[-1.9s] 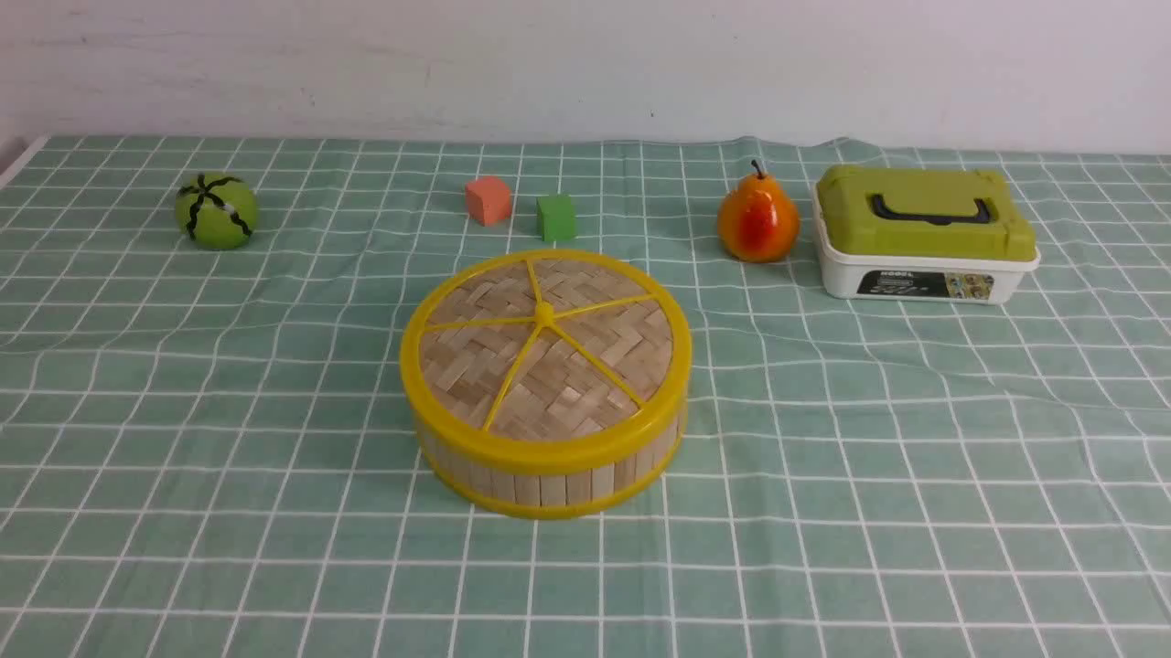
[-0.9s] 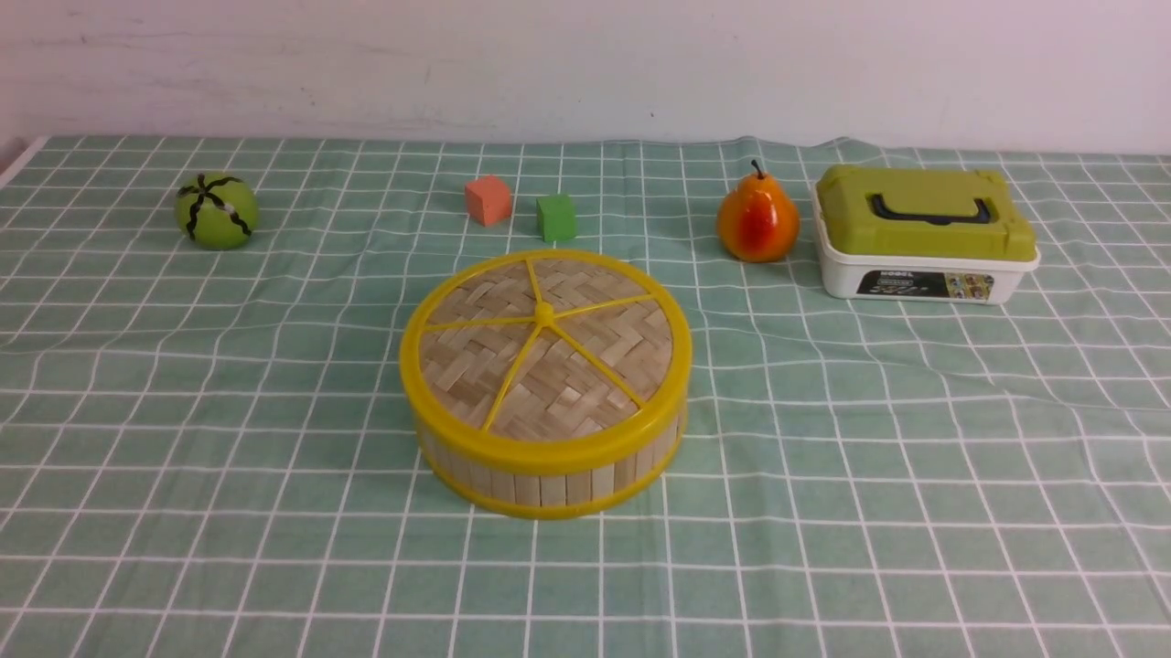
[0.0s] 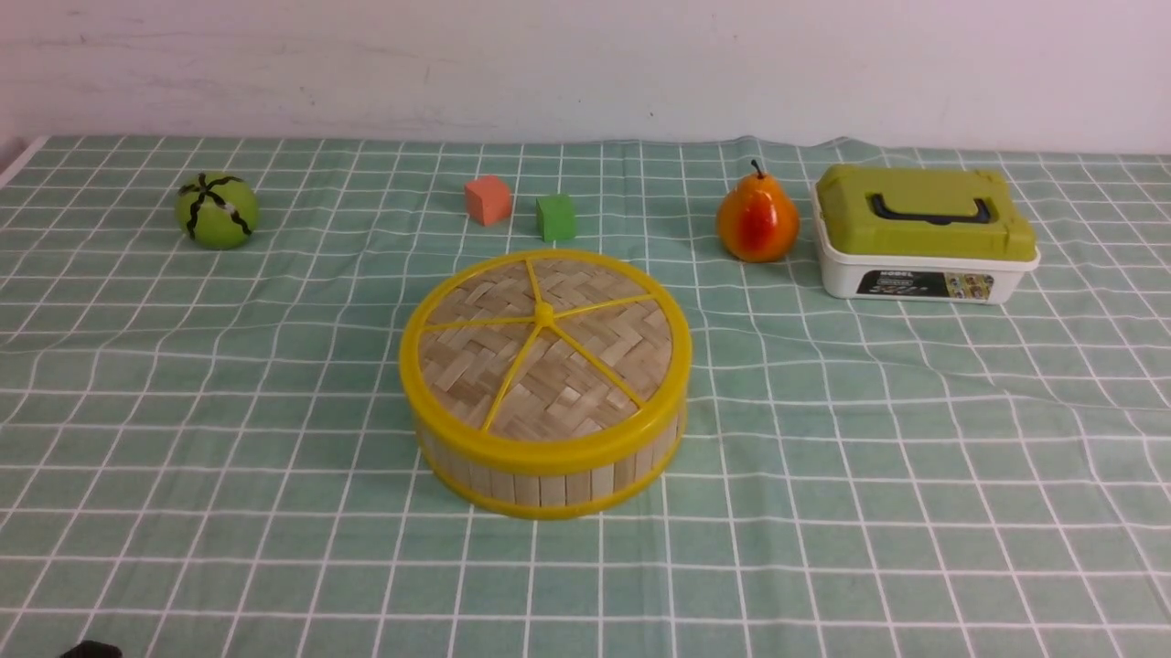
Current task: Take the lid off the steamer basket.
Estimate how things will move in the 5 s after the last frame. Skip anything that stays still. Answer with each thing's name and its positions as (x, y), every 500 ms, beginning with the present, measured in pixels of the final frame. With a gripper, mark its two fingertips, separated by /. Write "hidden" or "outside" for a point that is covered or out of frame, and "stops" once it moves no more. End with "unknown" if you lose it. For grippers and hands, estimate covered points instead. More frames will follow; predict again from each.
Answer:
robot's left gripper: outside outside (306, 402)/(306, 402) (466, 318)/(467, 318) (508, 307)/(551, 311) (519, 297)/(564, 303) (521, 305)/(565, 311) (522, 308)/(557, 313) (521, 313)/(556, 318) (521, 319)/(550, 323) (528, 316)/(545, 318)

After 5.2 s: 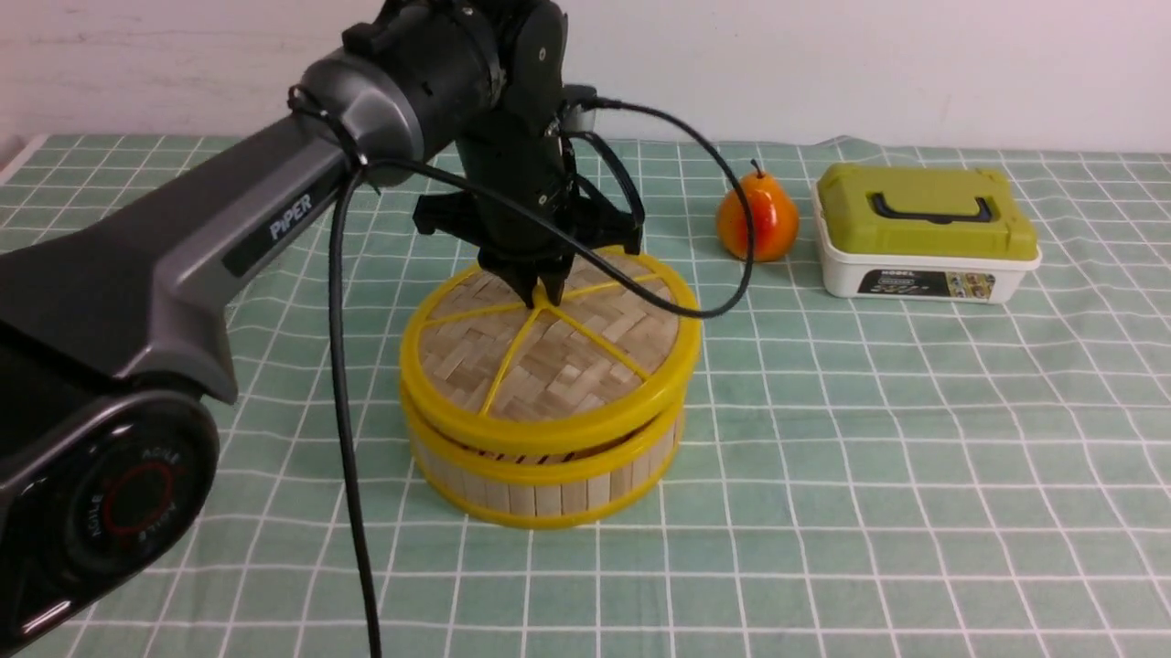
yellow-rimmed woven steamer lid: (551, 338) (512, 225) (205, 473) (225, 483) (244, 493) (256, 499) stops
robot's left gripper: (536, 287)/(554, 289) (482, 159)/(502, 160) (182, 400)/(206, 397) (237, 454)/(256, 451) (183, 415)/(243, 406) (201, 334)/(201, 334) (270, 547)/(270, 547) (154, 527)/(154, 527) (153, 531)/(153, 531) (79, 576)/(79, 576) outside

